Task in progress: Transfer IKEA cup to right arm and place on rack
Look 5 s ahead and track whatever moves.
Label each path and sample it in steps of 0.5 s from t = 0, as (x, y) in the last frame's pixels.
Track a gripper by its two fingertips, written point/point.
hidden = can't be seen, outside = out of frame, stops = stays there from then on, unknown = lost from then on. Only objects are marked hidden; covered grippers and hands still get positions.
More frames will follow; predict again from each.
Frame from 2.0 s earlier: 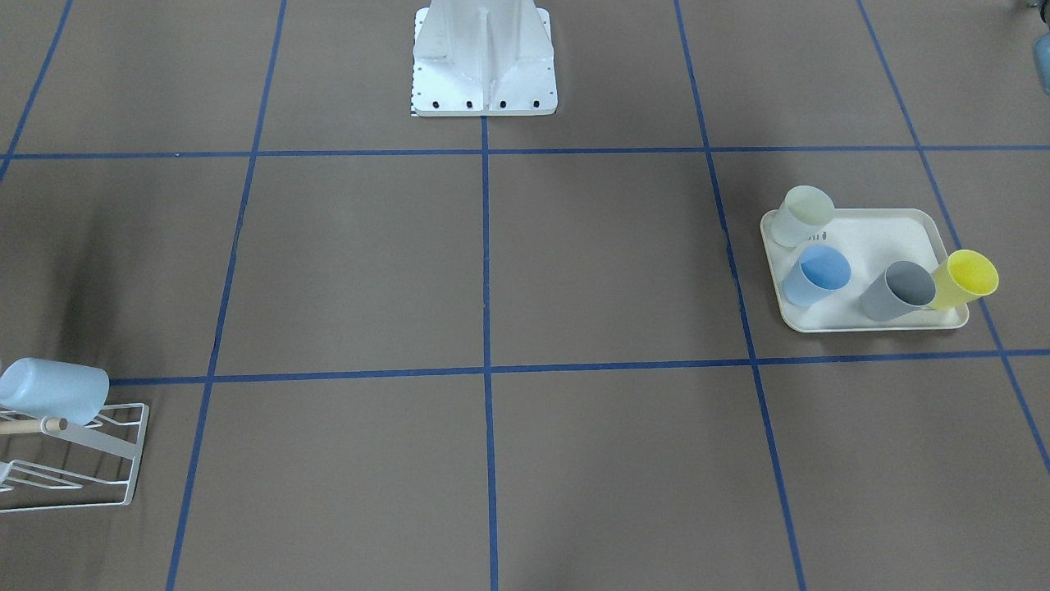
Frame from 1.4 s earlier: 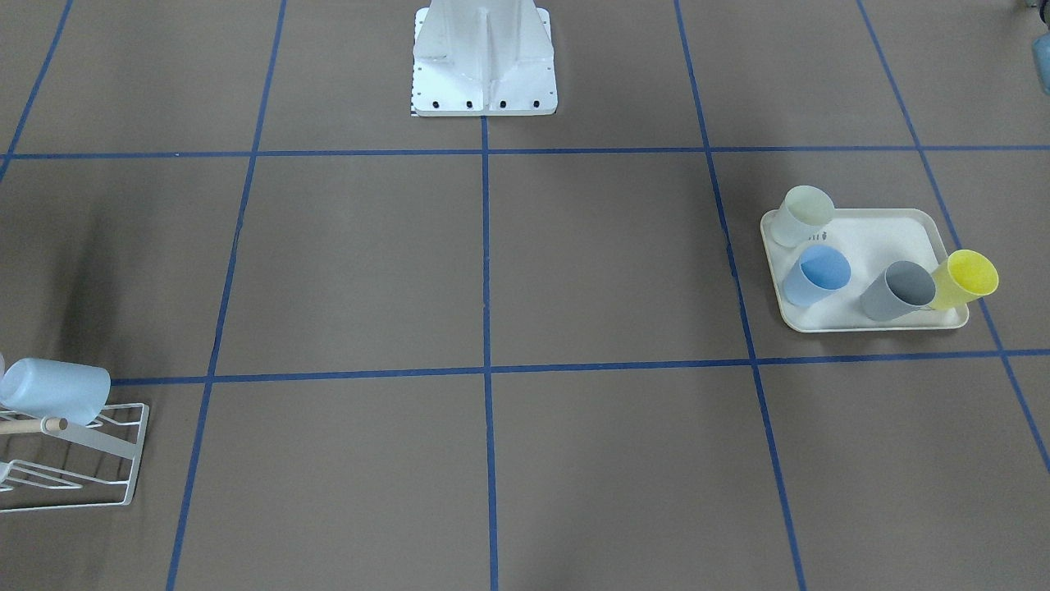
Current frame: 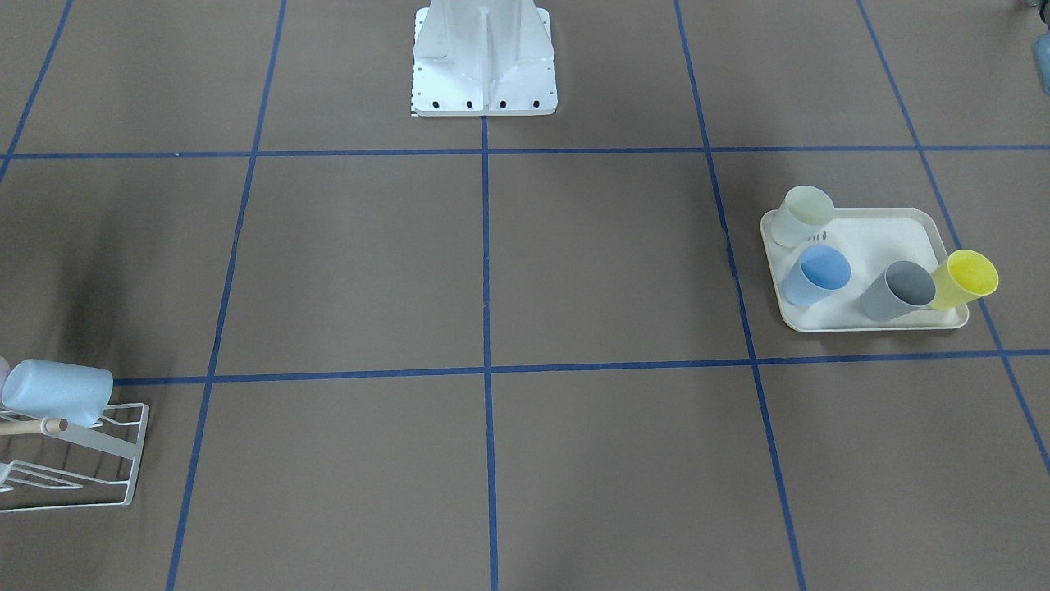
white cup: (802, 217) (802, 217) (802, 217) (802, 217) (802, 217) (802, 217) (802, 217) (802, 217) (802, 217) (798, 213) (786, 200)
robot's left gripper: outside outside outside outside/(1047, 254) (976, 226)/(926, 223) (879, 213)/(832, 212) (849, 215)/(815, 215) (846, 211)/(814, 211) (839, 209)/(813, 210) (826, 209)/(817, 209) (808, 197)/(807, 197)
robot's right gripper: outside outside outside outside (7, 261)/outside (8, 253)/outside stops

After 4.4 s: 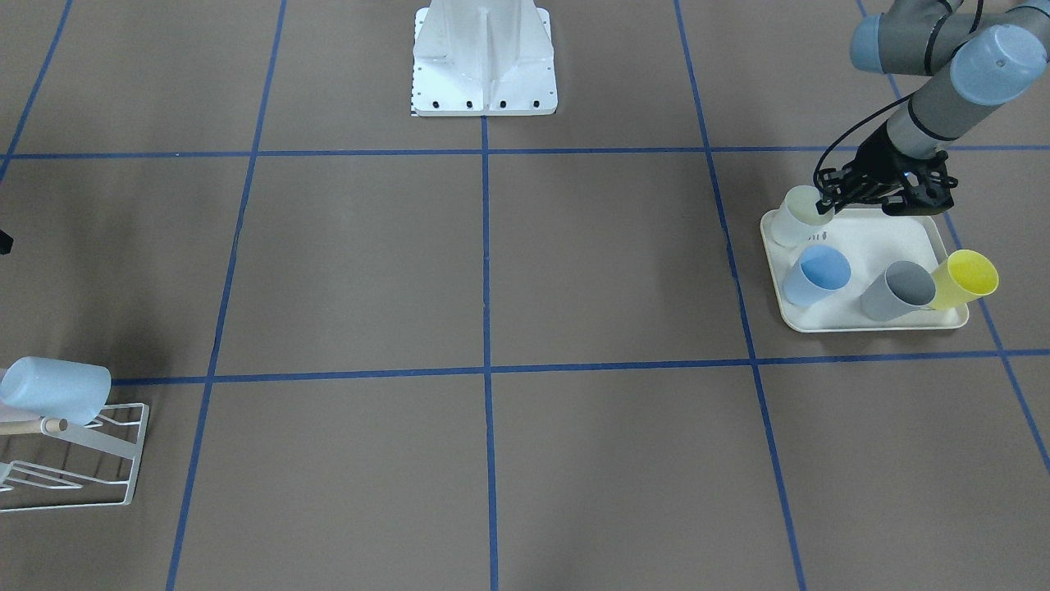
white cup: (802, 217) (789, 204) (721, 183) (614, 156) (508, 129) (476, 92) (476, 68) (482, 52) (488, 37) (477, 25) (463, 15)
robot's left gripper: (834, 209)/(812, 210) (815, 205)/(813, 205) (781, 182)/(780, 182) (661, 170)/(660, 169) (528, 132)/(527, 131) (500, 96)/(499, 95) (501, 72)/(501, 71) (505, 53)/(506, 53) (505, 32)/(506, 32) (490, 16)/(490, 15) outside
robot's right gripper: (6, 251)/outside (7, 251)/outside (26, 258)/outside (95, 260)/(32, 287) (182, 212)/(138, 248) (265, 126)/(240, 179) (350, 42)/(342, 110) outside/(396, 61) outside/(414, 46) outside/(417, 45) outside/(423, 40)

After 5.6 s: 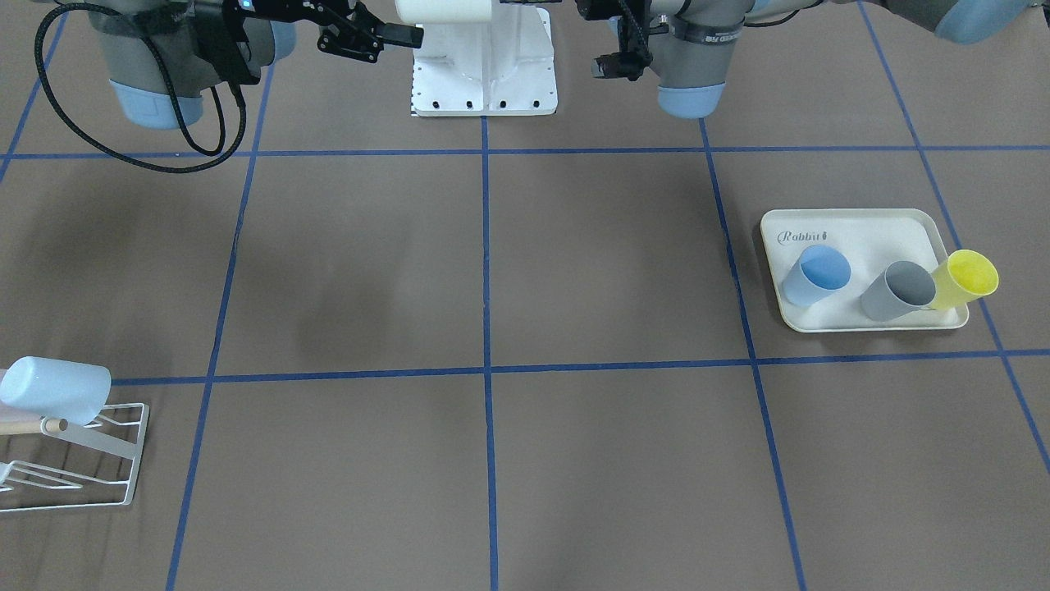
white cup: (446, 2) (442, 3) (435, 8) (343, 95) (252, 181) (161, 268) hidden hidden hidden hidden hidden
robot's left gripper: outside outside outside (515, 26)/outside (574, 130)/(592, 97) (634, 225)/(621, 197) (678, 259)/(655, 235) (701, 273)/(678, 251) (713, 278)/(688, 257) (767, 296)/(735, 274) (878, 305)/(826, 290)
robot's right gripper: outside/(427, 37) outside/(434, 26) outside/(432, 26) (398, 3)/(404, 58) (313, 139)/(306, 184) (165, 255)/(132, 286) (12, 266)/outside outside outside outside outside

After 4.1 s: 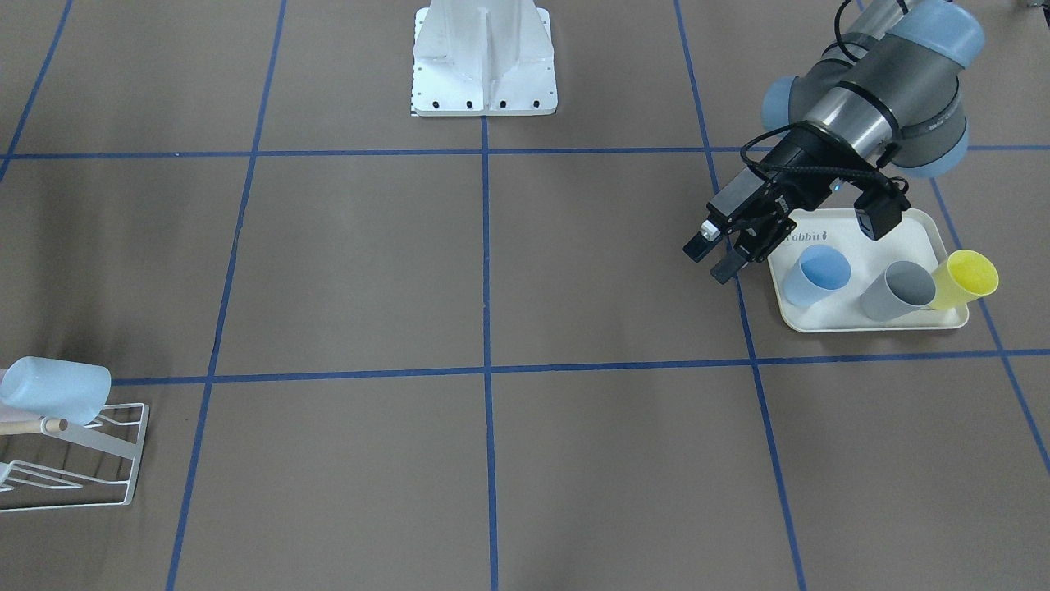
robot's left gripper: (715, 279)/(691, 257) (783, 301)/(748, 278) (890, 302)/(834, 288) (965, 272)/(894, 266) (977, 264)/(904, 259) stops

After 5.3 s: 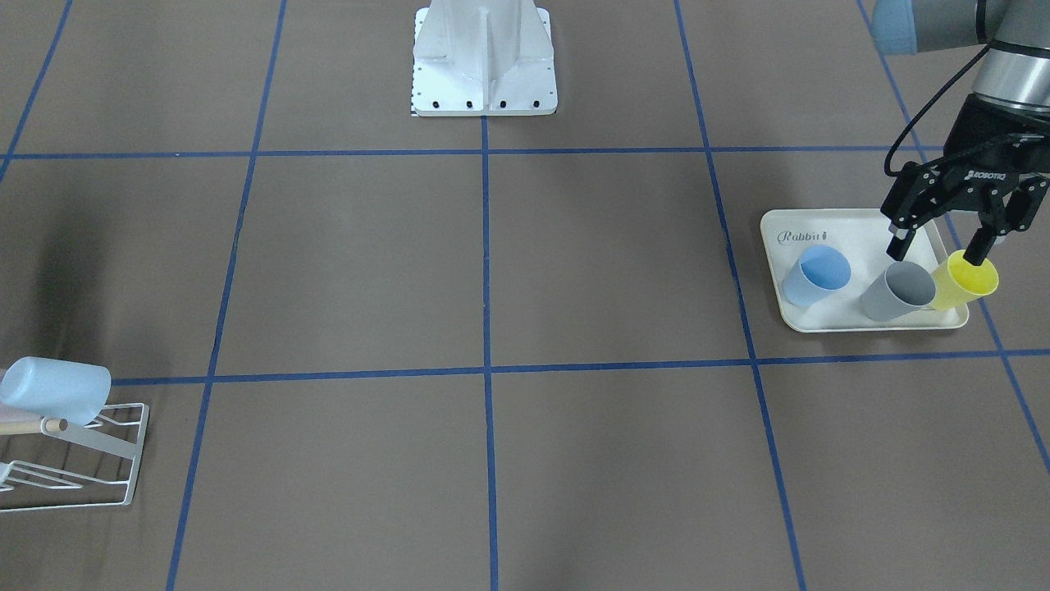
yellow cup: (963, 279) (963, 279) (963, 279) (963, 279) (963, 279) (963, 279) (963, 279) (963, 279) (963, 279) (978, 278) (1003, 275)
robot's left gripper: (968, 263)/(896, 258) (968, 261)/(896, 256) (972, 261)/(899, 256) (1002, 259)/(924, 251) outside/(995, 262) outside/(1005, 274) outside/(1003, 278) (1033, 282)/(993, 276) (1011, 282)/(975, 275) (983, 279)/(967, 276) (976, 275)/(975, 275)

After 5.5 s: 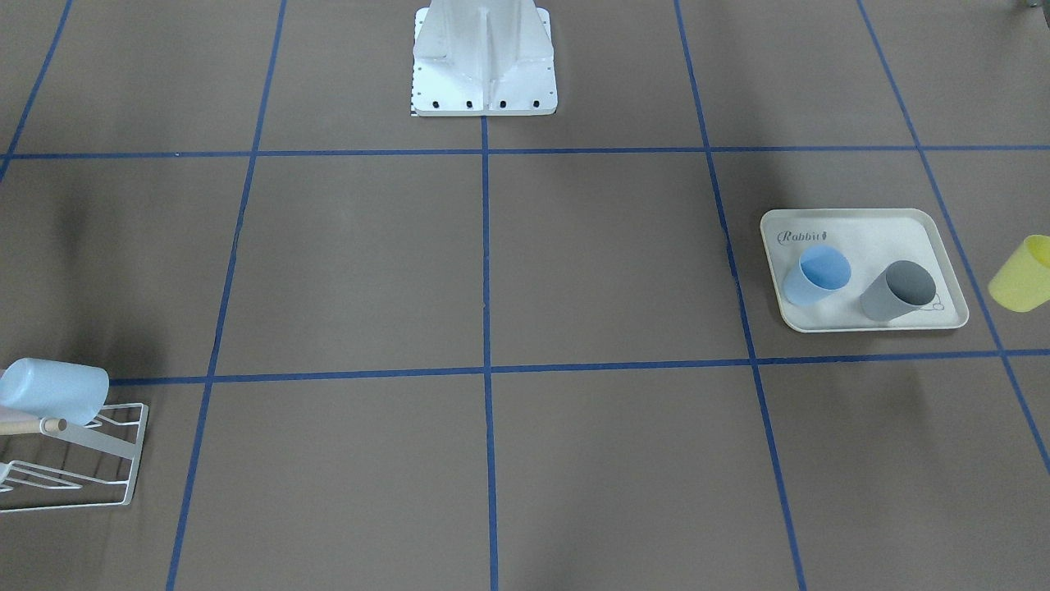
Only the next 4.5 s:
yellow cup: (1027, 273) (1043, 268) (923, 248) (757, 213) (616, 175) (524, 116) (466, 43) (464, 28) (459, 13) (453, 2)
robot's left gripper: outside outside (959, 238)/(958, 238) (783, 210)/(783, 210) (595, 160)/(594, 159) (500, 86)/(499, 85) (487, 47)/(486, 46) (480, 28)/(480, 27) outside outside
robot's right gripper: outside outside (16, 240)/outside (98, 209)/(51, 238) (177, 169)/(140, 208) (242, 112)/(217, 163) (306, 50)/(293, 113) outside/(380, 63) outside/(405, 45) outside/(416, 34)

